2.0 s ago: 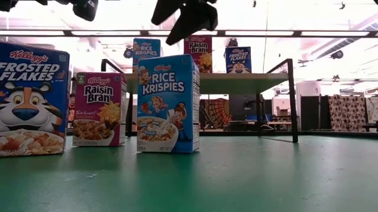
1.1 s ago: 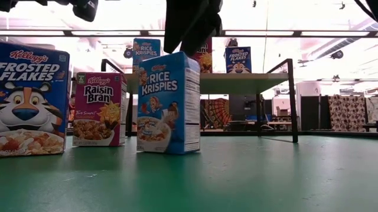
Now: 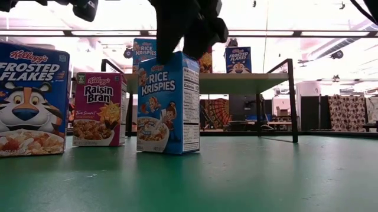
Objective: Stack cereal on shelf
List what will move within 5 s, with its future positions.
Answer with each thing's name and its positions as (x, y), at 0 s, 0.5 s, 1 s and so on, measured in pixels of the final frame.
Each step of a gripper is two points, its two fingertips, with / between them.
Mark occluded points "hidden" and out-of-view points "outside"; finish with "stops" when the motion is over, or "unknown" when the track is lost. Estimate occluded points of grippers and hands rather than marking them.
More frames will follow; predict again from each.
blue Rice Krispies box: (168, 104) (169, 104) (177, 77) (166, 28) (165, 31) (162, 37) (161, 43) (171, 51) stops
robot's right gripper: (163, 63)/(181, 73) (170, 69)/(180, 75) (181, 39)/(185, 48) outside (173, 11)/(175, 15) (171, 19)/(173, 22) (165, 19)/(167, 23) (162, 20)/(164, 24) outside (197, 7)/(197, 8) (190, 16)/(190, 16)

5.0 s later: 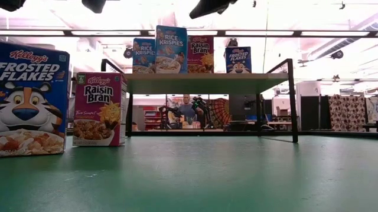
blue Rice Krispies box: (171, 51) (171, 51) (171, 51) (171, 51) (171, 51) (171, 51) (171, 51) (171, 51) (171, 51) (172, 50) (161, 47)
robot's left gripper: outside outside outside (169, 2)/outside (170, 15)/(173, 12) (171, 26)/(174, 23) (171, 30)/(175, 26) (170, 28)/(175, 22) (173, 35)/(177, 29) (170, 38)/(173, 34) (165, 33)/(166, 29)
robot's right gripper: (190, 16)/(190, 16) (210, 4)/(210, 4) outside outside stops

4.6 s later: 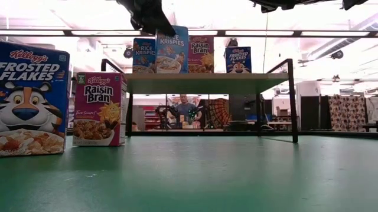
blue Rice Krispies box: (172, 50) (158, 46) (144, 42) (143, 47) (144, 49) stops
robot's left gripper: (170, 37)/(173, 34) (160, 33)/(160, 29) (145, 28)/(143, 25) (146, 36)/(143, 33) (144, 34)/(142, 31) (140, 14)/(138, 7) (136, 35)/(135, 34) (141, 47)/(141, 47) (140, 50)/(140, 51) (142, 49)/(143, 49) (156, 5)/(156, 4)

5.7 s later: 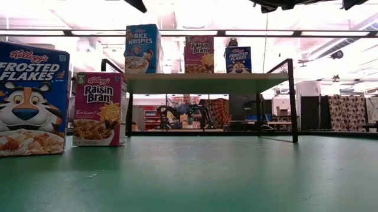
robot's left gripper: (145, 10)/(145, 11) (92, 18)/(89, 18) (93, 55)/(92, 56) (95, 61)/(94, 62) (97, 41)/(96, 42) (95, 28)/(94, 29) (91, 20)/(91, 20) (93, 17)/(92, 17) (96, 10)/(96, 11) (97, 8)/(97, 8) (97, 7)/(97, 8)
robot's right gripper: outside outside outside outside outside outside outside (121, 18)/(122, 18) (108, 39)/(108, 39) (113, 63)/(113, 63) (114, 67)/(114, 67)

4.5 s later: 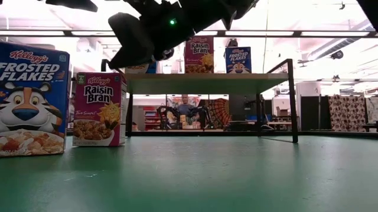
purple Raisin Bran box: (99, 109) (99, 109) (98, 109) (98, 109) (98, 109) (98, 109) (98, 108) (119, 79) (166, 28) (194, 37) (198, 45)
robot's right gripper: (113, 63)/(113, 63) (114, 67)/(114, 67) (99, 40)/(99, 40) (100, 51)/(111, 55) (100, 59)/(113, 63) (100, 83)/(112, 82) (101, 81)/(109, 80) (114, 65)/(120, 67) outside/(169, 6) (196, 14)/(198, 18) (196, 29)/(199, 33)

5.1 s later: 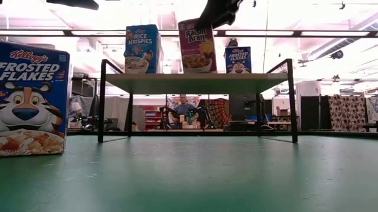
robot's right gripper: (196, 29)/(198, 33) (195, 34)/(197, 37) (196, 34)/(199, 38) (196, 21)/(200, 26) (177, 8)/(180, 13) (179, 22)/(179, 23) (179, 15)/(179, 16) (223, 9)/(223, 9) (217, 25)/(217, 25) (217, 33)/(218, 33) (220, 18)/(220, 19)

